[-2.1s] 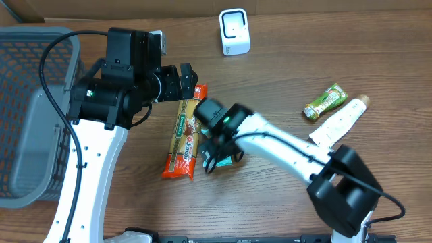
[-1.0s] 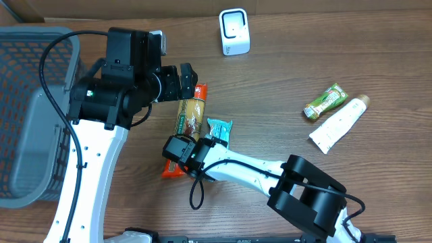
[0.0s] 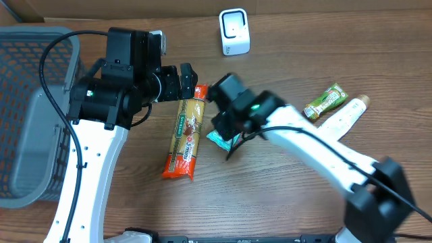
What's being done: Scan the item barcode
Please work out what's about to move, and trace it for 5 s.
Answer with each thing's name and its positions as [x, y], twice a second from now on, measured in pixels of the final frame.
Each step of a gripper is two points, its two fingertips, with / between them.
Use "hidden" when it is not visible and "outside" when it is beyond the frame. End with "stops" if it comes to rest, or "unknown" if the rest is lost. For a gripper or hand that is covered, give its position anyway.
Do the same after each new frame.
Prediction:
teal snack packet: [228, 130] [228, 130] [228, 130] [227, 131] hidden hidden hidden hidden hidden [277, 144] [270, 142]
right gripper: [219, 128]/[229, 132] [229, 117]/[235, 122] [235, 112]/[240, 117] [232, 115]/[237, 119] [236, 120]/[240, 123] [246, 127]/[251, 129] [256, 133]/[262, 134] [266, 135]/[272, 137] [276, 134]/[282, 139] [286, 134]/[292, 140] [273, 142]/[283, 147]

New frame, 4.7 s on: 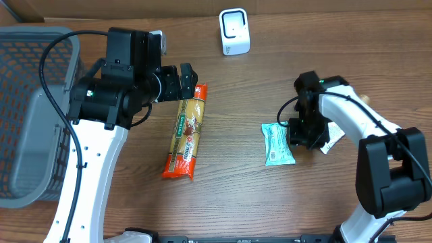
teal snack packet: [277, 144] [266, 141] [263, 139] [263, 139] [263, 139] [261, 137] [259, 136] [262, 120] [268, 87] [266, 42] hidden
right gripper: [290, 134]/[296, 140] [262, 147]/[274, 152] [255, 145]/[269, 148] [276, 125]/[283, 130] [267, 135]/[271, 138] [267, 133]/[271, 136] [267, 132]/[271, 135] [272, 116]/[276, 119] [280, 85]/[283, 88] [275, 34]/[278, 37] [259, 10]/[263, 11]

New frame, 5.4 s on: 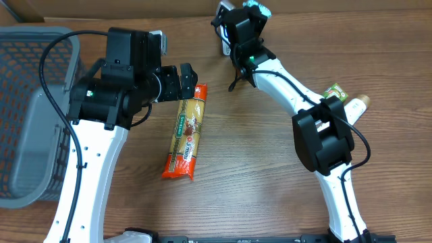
teal snack packet: [252, 18] [244, 20] [238, 22] [238, 23] [238, 24] hidden [331, 122] [331, 124] stops
right gripper: [252, 11]/[257, 12] [243, 13]/[248, 14] [236, 14]/[240, 16] [236, 16]/[240, 17] [241, 16]/[245, 17] [272, 35]/[277, 36] [320, 87]/[324, 90] [316, 94]/[325, 99] [260, 78]/[275, 84] [194, 109]/[201, 116] [189, 128]/[196, 136]

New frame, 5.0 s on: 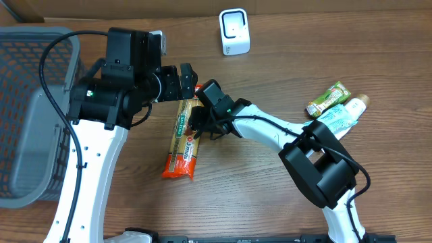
spaghetti pack with orange ends: [185, 132] [221, 130] [257, 127] [274, 129] [261, 136] [251, 141] [251, 141] [251, 141] [251, 141] [250, 142] [248, 144]
right gripper: [189, 128]/[196, 136] [221, 129]/[229, 133] [252, 129]/[263, 130] [263, 130]/[277, 129] [244, 132]/[261, 130] [232, 128]/[252, 126] [236, 132]/[258, 127] [242, 140]/[261, 135] [246, 140]/[261, 135] [249, 138]/[261, 135] [249, 141]/[258, 137]

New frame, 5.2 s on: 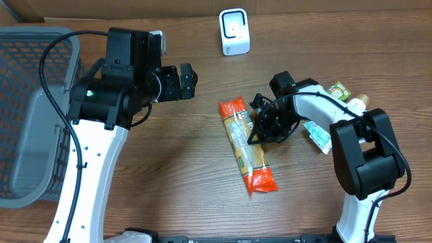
spaghetti pack with orange ends: [248, 145] [255, 140] [263, 135] [263, 135] [263, 135] [263, 138] [259, 133] [274, 104] [281, 114] [275, 123] [275, 123]
right gripper: [248, 142]/[257, 138] [249, 144]/[261, 138] [250, 147]/[266, 139] [252, 146]/[268, 139] [255, 144]/[270, 139] [257, 148]/[269, 142] [253, 140]/[265, 135] [267, 117]/[281, 114] [274, 128]/[288, 126] [265, 138]/[282, 134] [264, 130]/[281, 128]

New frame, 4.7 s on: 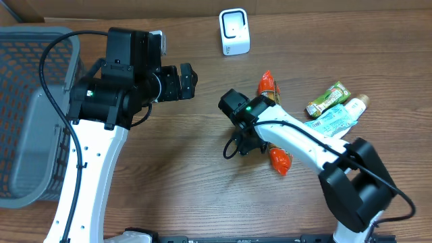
spaghetti pack with orange ends: [275, 123] [275, 123] [274, 123] [261, 130] [255, 103] [257, 78] [258, 34] [268, 19] [260, 28] [249, 32] [243, 34]
right gripper: [262, 140]/[281, 135] [266, 124]/[281, 124] [269, 134]/[280, 132] [257, 144]/[268, 139] [251, 127]/[260, 123] [249, 107]/[259, 104] [252, 55]/[262, 54] [269, 27]/[275, 31] [273, 31]/[269, 36] [264, 34]/[259, 39] [259, 35]/[254, 41]

